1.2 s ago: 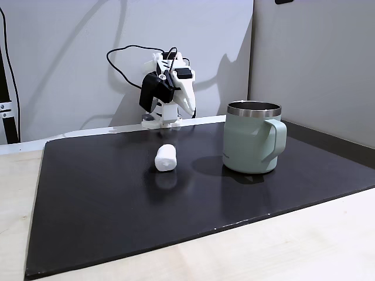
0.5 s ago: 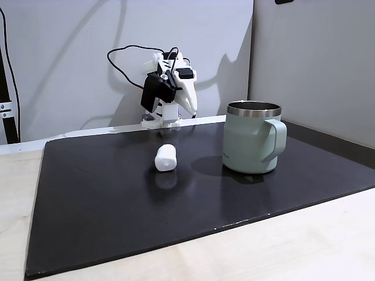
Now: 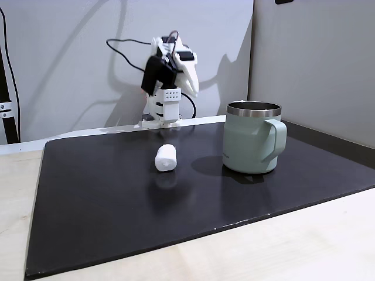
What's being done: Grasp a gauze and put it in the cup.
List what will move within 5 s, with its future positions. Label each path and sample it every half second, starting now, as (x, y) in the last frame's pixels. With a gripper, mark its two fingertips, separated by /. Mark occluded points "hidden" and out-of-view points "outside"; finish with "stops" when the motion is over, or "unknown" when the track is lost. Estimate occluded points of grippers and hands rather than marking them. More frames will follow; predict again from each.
white gauze roll: (166, 157) (166, 157) (166, 157) (166, 157) (166, 157) (166, 157) (166, 157) (159, 156) (167, 113) (193, 78) (235, 79)
white robot gripper: (195, 97)/(197, 93) (173, 89)/(184, 88) (158, 91)/(177, 91) (154, 105)/(181, 105) (150, 119)/(185, 119) (151, 146)/(185, 146) (149, 157)/(181, 162) (148, 157)/(171, 159) (158, 118)/(178, 119) (183, 85)/(203, 86) (226, 85)/(244, 85)

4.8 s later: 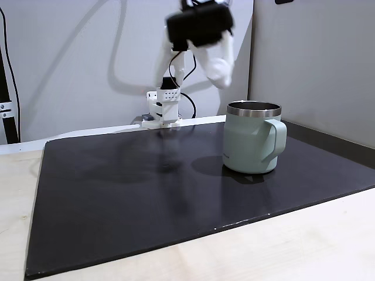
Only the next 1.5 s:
white gauze roll: (220, 74) (258, 86) (259, 87) (261, 90)
white robot gripper: (211, 81)/(229, 81) (248, 91)/(267, 91) (248, 92)/(270, 90) (248, 93)/(277, 87)

